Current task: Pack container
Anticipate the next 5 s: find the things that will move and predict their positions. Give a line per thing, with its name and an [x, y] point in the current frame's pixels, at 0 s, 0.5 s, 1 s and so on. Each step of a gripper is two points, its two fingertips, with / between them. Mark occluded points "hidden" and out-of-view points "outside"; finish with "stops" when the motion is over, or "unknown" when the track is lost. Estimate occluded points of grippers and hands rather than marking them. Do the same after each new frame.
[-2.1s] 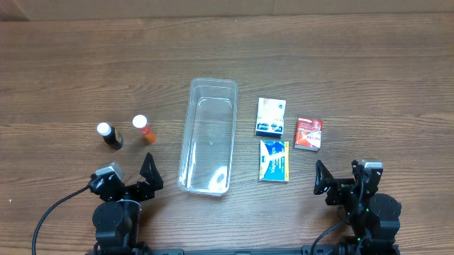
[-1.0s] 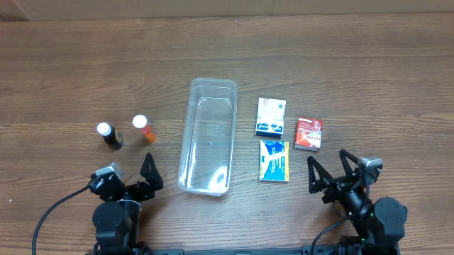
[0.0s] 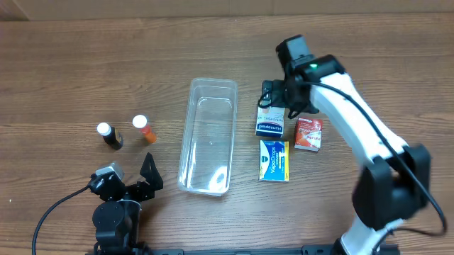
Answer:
white and navy Hansaplast box: [270, 118] [269, 119] [239, 94] [210, 119] [210, 112] [213, 113] [213, 113] [213, 113] hidden hidden [213, 113]
blue and yellow VapoDrops box: [274, 161] [274, 161] [274, 161] [274, 161] [274, 161] [274, 161] [274, 161] [266, 158] [232, 144] [212, 142] [212, 157]
robot's right gripper: [268, 103]/[302, 106] [258, 118]/[282, 122] [238, 85]/[266, 85] [200, 117]/[223, 119] [194, 110]/[223, 112] [262, 94]/[304, 98] [265, 157]/[299, 160] [261, 166]/[286, 168] [226, 121]/[254, 123] [197, 147]/[226, 151] [229, 107]/[265, 116]

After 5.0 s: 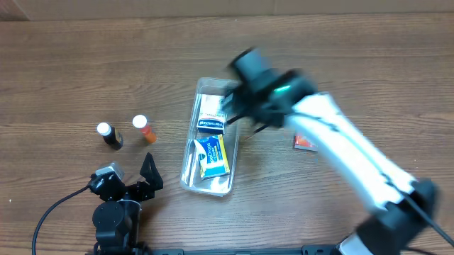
red Panadol box: [309, 134] [309, 134] [309, 135] [287, 109] [242, 99] [214, 105] stops
robot's left gripper: [117, 165]/[149, 155] [117, 165]/[149, 155] [117, 165]/[149, 155] [117, 165]/[149, 155] [117, 165]/[149, 155] [117, 165]/[149, 155] [117, 165]/[149, 155] [111, 155]/[144, 147] [13, 107]/[63, 81] [82, 137]/[116, 123] [99, 132]/[116, 127]
robot's right gripper: [229, 107]/[265, 116] [299, 120]/[333, 127] [298, 128]/[323, 136] [301, 133]/[321, 139] [207, 98]/[229, 100] [197, 96]/[225, 99] [300, 42]/[335, 62] [372, 50]/[398, 79] stops

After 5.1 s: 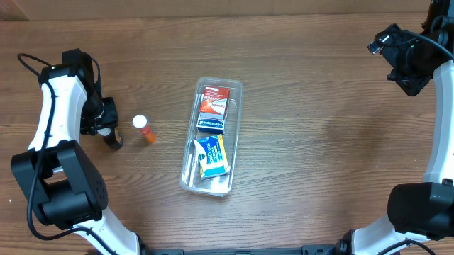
dark bottle with white cap: [110, 136] [102, 119] hidden hidden [233, 125] stops
robot's left gripper: [100, 131]/[113, 128] [95, 110]/[104, 106] [201, 84]/[211, 84] [226, 105]/[235, 106] [220, 107]/[246, 110] [122, 103]/[154, 93] [121, 132]/[149, 123] [141, 128]/[161, 124] [136, 123]/[153, 120] [122, 127]/[151, 122] [132, 129]/[151, 125]

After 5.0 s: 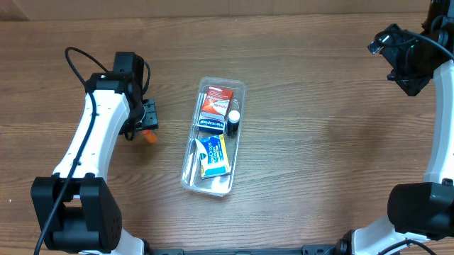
orange tube with white cap: [145, 129] [138, 125] [214, 120] [228, 141] [228, 140] [230, 137] [233, 127] [227, 130] [230, 132] stops
robot's left gripper: [132, 129]/[151, 125] [132, 118]/[142, 116] [206, 103]/[219, 105] [225, 130]/[236, 133] [224, 129]/[236, 132] [228, 126]/[236, 128] [230, 116]/[238, 118] [225, 120]/[233, 122] [227, 123]/[235, 125] [216, 124]/[241, 131] [68, 97]/[131, 91]

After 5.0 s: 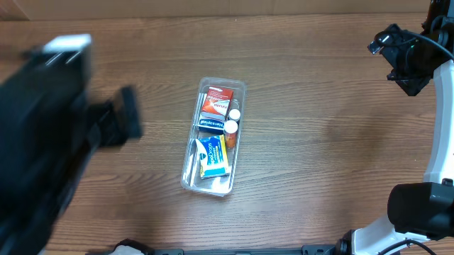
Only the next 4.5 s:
robot's left gripper: [68, 97]/[131, 91] [3, 183]/[72, 176] [93, 117]/[142, 121] [123, 150]/[164, 157] [130, 154]/[167, 160] stops
robot's right gripper: [371, 50]/[398, 79] [371, 50]/[398, 79] [371, 50]/[398, 79] [371, 50]/[398, 79] [371, 50]/[398, 79] [380, 47]/[415, 73] [352, 149]/[394, 155] [328, 154]/[364, 155] [328, 154]/[363, 155] unknown

